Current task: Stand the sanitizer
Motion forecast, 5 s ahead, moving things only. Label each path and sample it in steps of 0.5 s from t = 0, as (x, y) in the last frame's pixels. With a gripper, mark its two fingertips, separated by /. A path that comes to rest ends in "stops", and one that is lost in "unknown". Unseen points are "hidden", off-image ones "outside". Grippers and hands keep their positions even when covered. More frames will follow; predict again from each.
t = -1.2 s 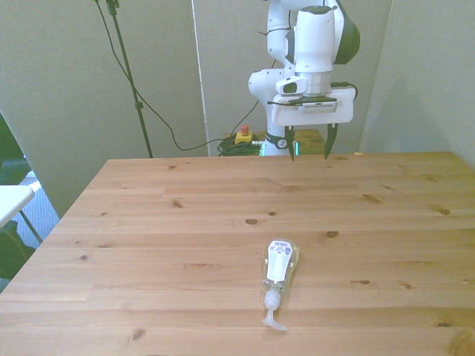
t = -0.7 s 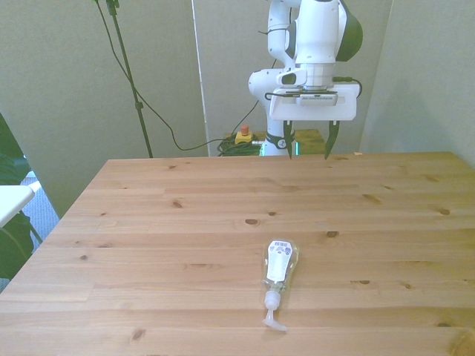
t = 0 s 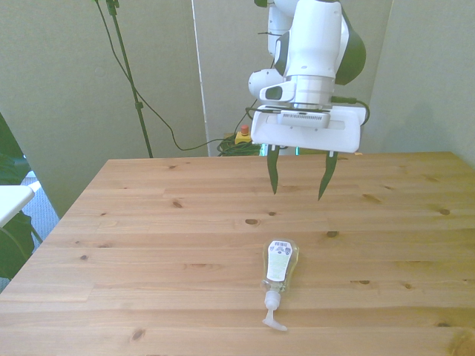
clear pump sanitizer bottle: (278, 276) (278, 276) (278, 276) (278, 276) (277, 275) (272, 275) (269, 275) (280, 273) (294, 263) (303, 257) (304, 255)
robot gripper: (275, 194)/(318, 200) (262, 239)/(308, 249) (250, 284)/(297, 298) (243, 302)/(290, 318) (244, 305)/(281, 318) (245, 305)/(269, 314) (246, 305)/(261, 312) (248, 286)/(265, 293) (274, 248)/(291, 255) (291, 235)/(309, 241) (290, 233)/(309, 239)

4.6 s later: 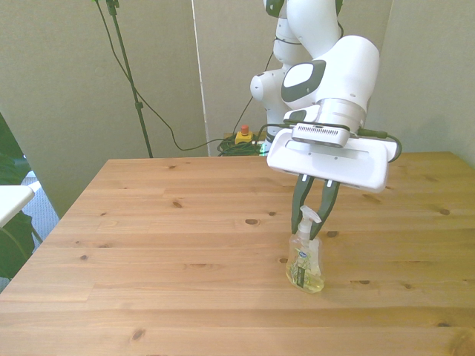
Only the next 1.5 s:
robot gripper: (294, 234)/(311, 240) (289, 232)/(309, 239) (279, 230)/(316, 243) (297, 229)/(344, 242)

